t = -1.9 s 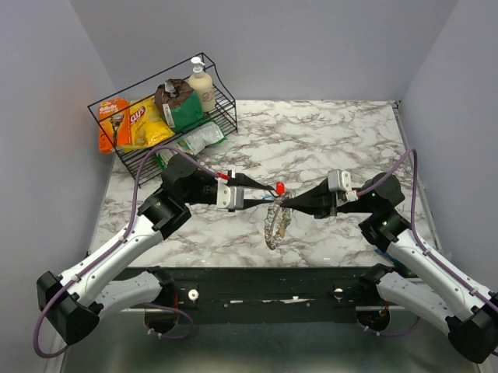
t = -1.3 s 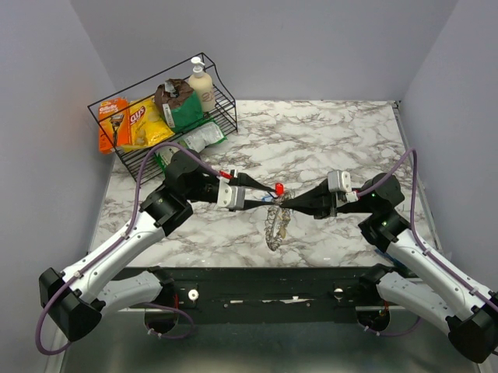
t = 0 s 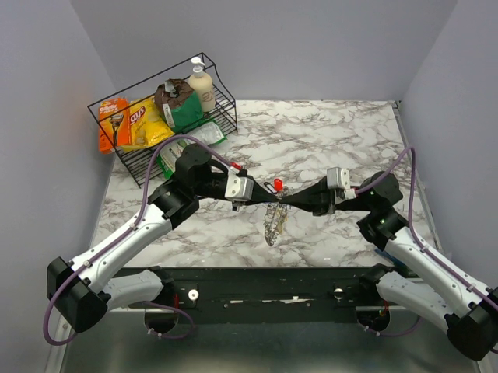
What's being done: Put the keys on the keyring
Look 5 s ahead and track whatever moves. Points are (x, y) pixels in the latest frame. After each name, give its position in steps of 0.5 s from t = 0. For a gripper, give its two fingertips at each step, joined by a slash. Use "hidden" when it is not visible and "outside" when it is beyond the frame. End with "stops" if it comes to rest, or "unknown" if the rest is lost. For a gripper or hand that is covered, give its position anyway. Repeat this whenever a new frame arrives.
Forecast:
large wire keyring with red tag: (275, 218) (274, 209) (264, 202) (244, 189) (245, 189) (247, 189) (248, 191) (247, 192) (249, 193) (250, 196) (251, 199)
key with yellow tag: (279, 213) (279, 213) (279, 213) (279, 213) (279, 213) (279, 213) (279, 213) (280, 214) (279, 204) (272, 199) (265, 194)
robot's left gripper: (279, 200)/(279, 200) (278, 192)/(278, 192) (263, 188)/(263, 188) (241, 173)/(241, 173) (240, 172)/(240, 172) (240, 174)/(240, 174) (241, 175)/(241, 175) (241, 176)/(241, 176) (243, 175)/(243, 175) (246, 169)/(246, 169) (248, 181)/(248, 181)
robot's right gripper: (280, 200)/(280, 200) (277, 204)/(279, 178) (281, 178)/(298, 158) (275, 188)/(291, 178) (271, 199)/(282, 194) (271, 208)/(279, 204) (272, 208)/(277, 206) (275, 209)/(275, 208) (276, 198)/(276, 198) (275, 175)/(275, 175) (273, 176)/(273, 176)

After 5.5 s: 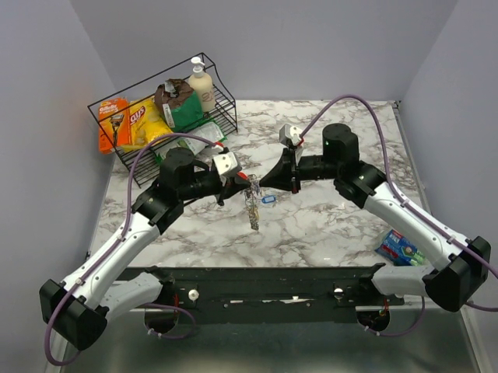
key with yellow tag: (258, 189) (255, 191) (254, 187) (255, 187) (256, 188) (257, 191) (259, 192) (258, 208) (254, 215) stops
robot's right gripper: (259, 183)/(259, 183) (254, 184)/(254, 184) (256, 178)/(256, 178) (257, 176)/(257, 176) (257, 177)/(257, 177) (258, 184)/(261, 175) (269, 185)/(284, 160) (273, 171)/(290, 152) (275, 176)/(294, 170) (275, 190)/(291, 187) (274, 196)/(284, 195)

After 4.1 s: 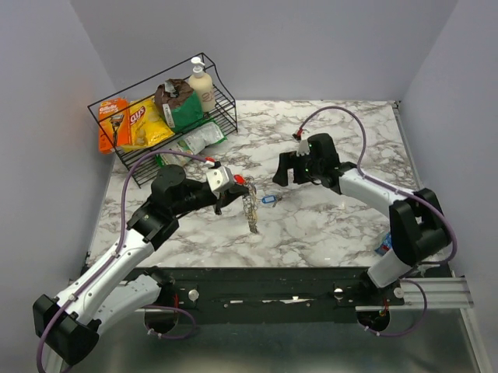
robot's right gripper: (274, 179)/(293, 175) (273, 192)/(288, 190) (275, 196)/(283, 195) (272, 200)/(276, 200) (271, 199)/(277, 198) (272, 203)/(278, 202) (271, 203)/(276, 203) (270, 201)/(277, 200) (269, 200)/(277, 197) (267, 199)/(274, 195) (269, 202)/(273, 200)

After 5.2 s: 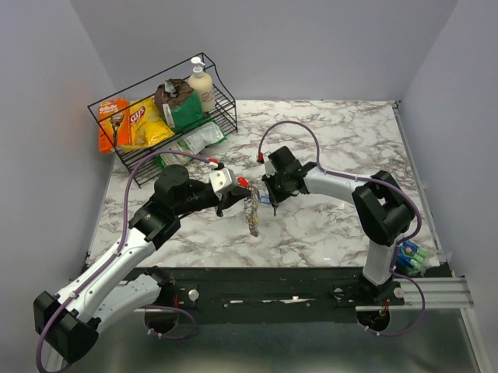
key with blue tag: (268, 203) (268, 200) (270, 205) (269, 206) (268, 207) (268, 207) (268, 207) (270, 206) (273, 205) (269, 205) (269, 218)
robot's right gripper: (271, 201)/(271, 201) (270, 194)/(270, 194) (268, 200)/(268, 200) (270, 207)/(272, 205) (270, 207)/(275, 205) (272, 208)/(276, 206) (271, 207)/(274, 206) (272, 208)/(274, 208) (274, 206)/(274, 206) (271, 198)/(271, 198) (270, 214)/(270, 214)

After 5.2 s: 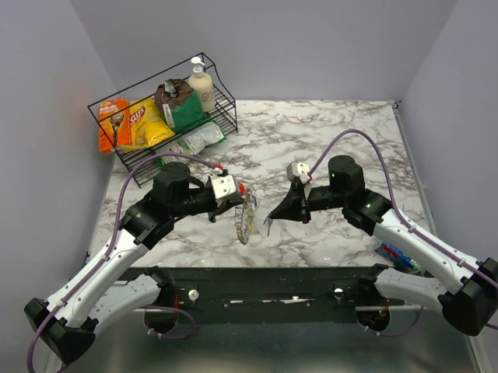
large wire keyring with red tag: (246, 214) (246, 216) (245, 216) (244, 215) (243, 213) (242, 213) (249, 215) (248, 215) (244, 220) (241, 222) (240, 223)
key with yellow tag: (251, 226) (251, 227) (250, 227) (247, 226) (244, 226) (244, 228) (265, 238) (276, 242) stops
key with blue tag: (268, 223) (259, 212) (251, 208) (247, 209) (247, 209) (251, 212) (283, 223) (301, 227) hidden (301, 227) hidden
robot's left gripper: (245, 201)/(245, 201) (245, 201)/(245, 201) (245, 201)/(245, 201) (245, 201)/(245, 201) (244, 201)/(244, 201) (244, 200)/(244, 200) (246, 202)/(246, 202) (244, 202)/(244, 202) (240, 208)/(240, 208) stops
robot's right gripper: (270, 215)/(270, 215) (262, 203)/(262, 203) (251, 203)/(251, 203) (248, 199)/(248, 199) (249, 197)/(249, 197) (247, 200)/(248, 197) (255, 202)/(257, 188) (266, 200)/(274, 188) (280, 226)/(289, 221) (286, 242)/(295, 242) (283, 242)/(289, 243)

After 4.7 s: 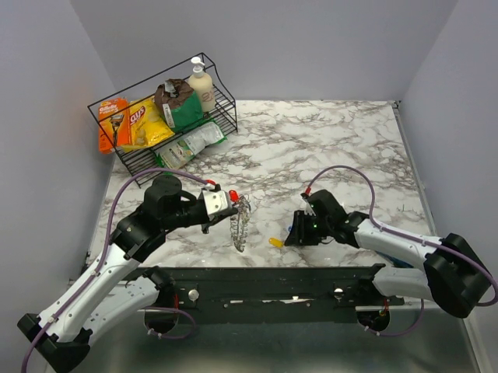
key with yellow tag: (276, 242) (276, 242) (275, 243) (274, 221) (265, 208) (252, 212) (247, 220) stops
robot's right gripper: (285, 243)/(293, 243) (283, 242)/(287, 243) (282, 239)/(282, 239) (277, 214)/(277, 214) (267, 199)/(267, 199) (256, 207)/(256, 207) (247, 213)/(247, 213) (246, 212)/(246, 212) stops

